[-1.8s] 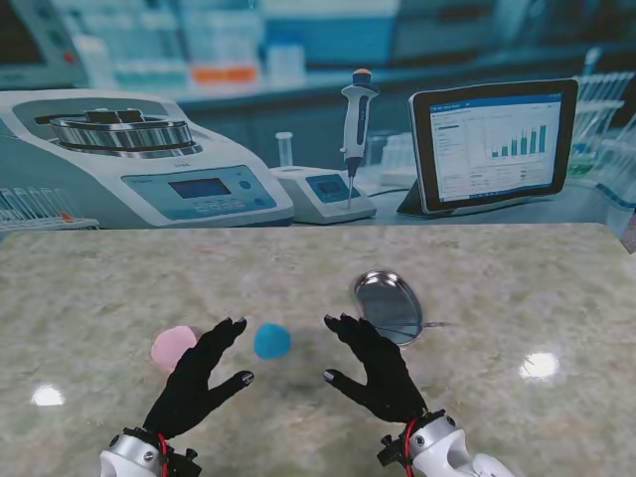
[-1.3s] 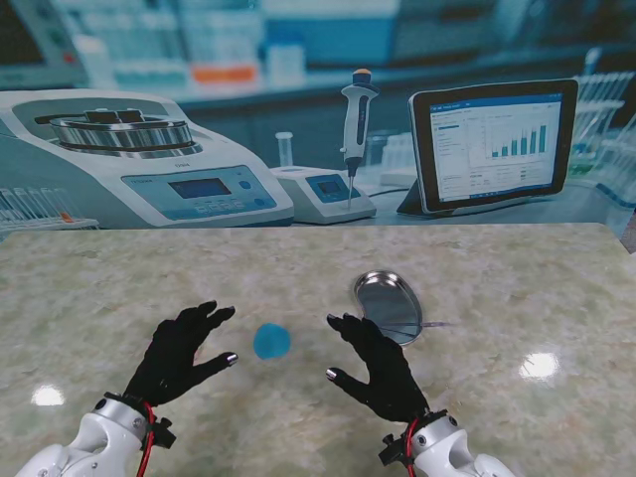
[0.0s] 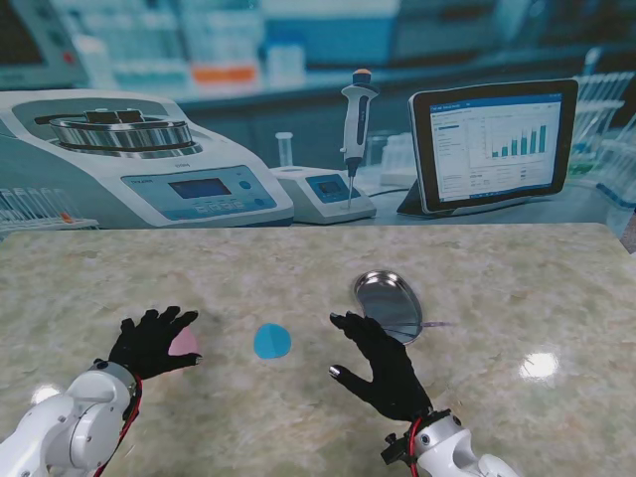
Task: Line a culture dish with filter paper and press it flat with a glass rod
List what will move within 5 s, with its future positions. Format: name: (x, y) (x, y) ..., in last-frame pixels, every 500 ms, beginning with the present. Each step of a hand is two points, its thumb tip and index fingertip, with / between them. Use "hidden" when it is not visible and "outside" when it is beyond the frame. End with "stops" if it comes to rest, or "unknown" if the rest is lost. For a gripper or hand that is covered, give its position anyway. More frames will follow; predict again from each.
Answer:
pink culture dish lid: (175, 347) (175, 347) (175, 347) (175, 347) (174, 344) (167, 337) (155, 323) (141, 312) (119, 315) (107, 322) (104, 327)
left robot hand: (200, 359)/(196, 314) (197, 362)/(194, 318) (195, 366)/(192, 321) (193, 366)/(191, 323) (191, 363)/(190, 320) (185, 357)/(183, 312) (174, 342)/(168, 299) (160, 330)/(152, 289) (141, 330)/(127, 292) (130, 336)/(114, 300) (129, 340)/(111, 305)

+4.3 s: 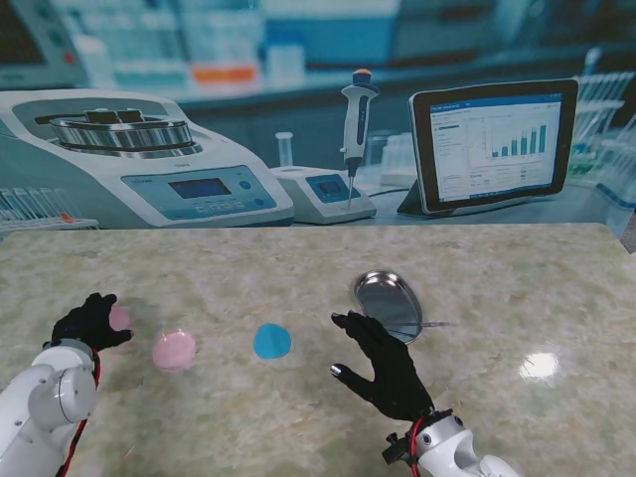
pink culture dish lid: (108, 320) (104, 326) (104, 328) (104, 333) hidden hidden (104, 334) stops
left robot hand: (131, 334)/(115, 297) (129, 339)/(111, 304) (128, 341)/(111, 307) (129, 339)/(110, 306) (150, 329)/(136, 290) (197, 348)/(191, 305) (240, 369)/(240, 323) (260, 368)/(257, 326) (267, 368)/(263, 323) (271, 369)/(266, 321) (272, 367)/(265, 318)

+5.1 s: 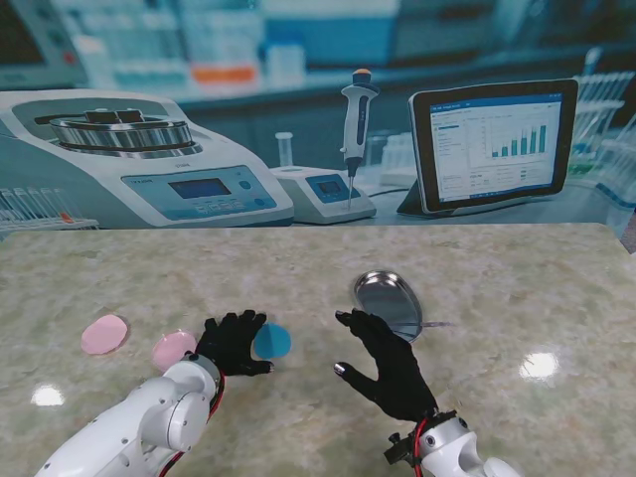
blue filter paper: (271, 341) (271, 341) (272, 341) (273, 339) (271, 336) (269, 333) (267, 330) (276, 334) (269, 329) (227, 324) (181, 333)
left robot hand: (272, 367)/(264, 317) (275, 367)/(268, 318) (277, 366)/(268, 319) (278, 359)/(268, 320) (273, 353)/(265, 323) (268, 346)/(262, 326) (263, 341)/(260, 330) (256, 335)/(258, 327) (249, 328)/(251, 321) (206, 321)/(208, 314) (159, 331)/(161, 323)

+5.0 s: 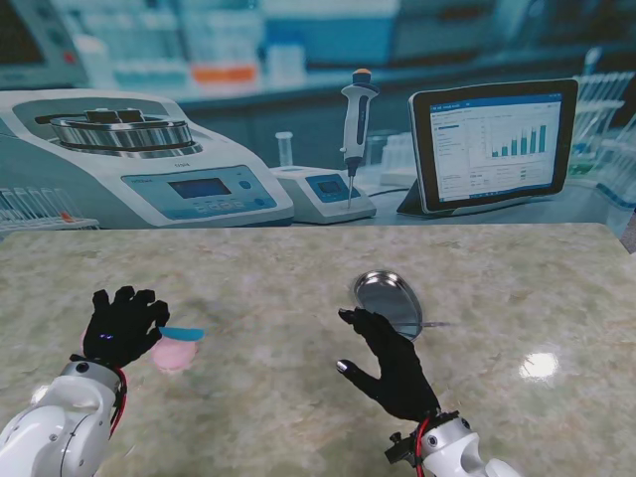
blue filter paper: (181, 333) (161, 346) (153, 351) (159, 346) (165, 343) (168, 343) (168, 345) (169, 346) (171, 348) stops
left robot hand: (159, 331)/(161, 323) (140, 344)/(142, 335) (132, 349)/(135, 340) (139, 344)/(142, 335) (145, 341)/(148, 332) (148, 341)/(151, 332) (148, 343)/(152, 333) (148, 344)/(153, 332) (151, 343)/(155, 327) (153, 342)/(157, 321) (167, 345)/(170, 319)

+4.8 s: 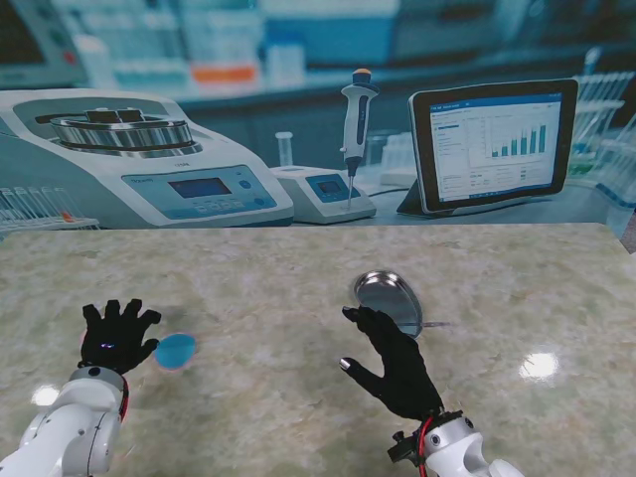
left robot hand: (155, 342)/(158, 318) (185, 351)/(187, 319) (215, 360)/(216, 321) (239, 366)/(239, 321) (244, 370)/(244, 324) (245, 374)/(245, 327) (243, 374)/(243, 327) stops
right robot hand: (341, 362)/(344, 310) (338, 361)/(338, 310) (334, 361)/(332, 310) (341, 359)/(333, 312) (374, 348)/(364, 312) (400, 336)/(392, 308) (421, 330)/(409, 308) (423, 334)/(409, 313) (423, 336)/(408, 315) (424, 333)/(409, 318) (425, 332)/(410, 320)

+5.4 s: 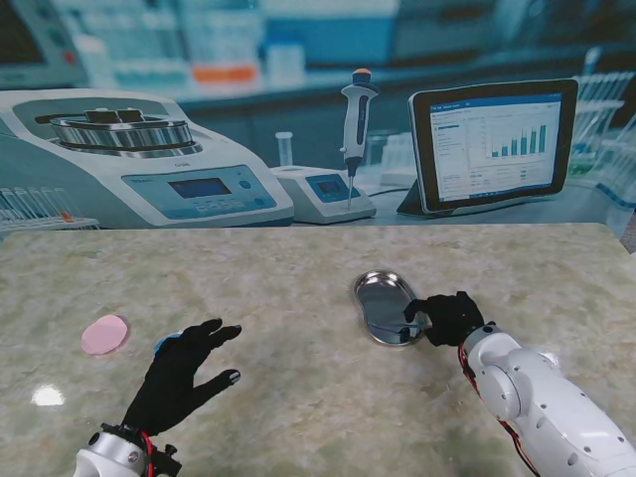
thin glass rod: (409, 325) (409, 324) (411, 322) (411, 318) (409, 313) (397, 317) (373, 327) (345, 339) (322, 350) (309, 348) (303, 348)
left robot hand: (238, 375)/(240, 329) (238, 374)/(239, 328) (237, 374)/(238, 328) (237, 374)/(238, 328) (238, 372)/(239, 327) (238, 365)/(244, 322) (247, 362)/(258, 324) (259, 360)/(277, 329) (266, 360)/(289, 337) (275, 366)/(296, 356) (275, 369)/(299, 366)
right robot hand: (425, 331)/(408, 319) (425, 328)/(410, 319) (425, 323)/(415, 317) (425, 317)/(418, 312) (425, 313)/(419, 308) (416, 317)/(409, 311) (395, 326)/(386, 320) (369, 336)/(358, 331) (347, 345)/(336, 340) (333, 342)/(323, 337) (326, 340)/(316, 336)

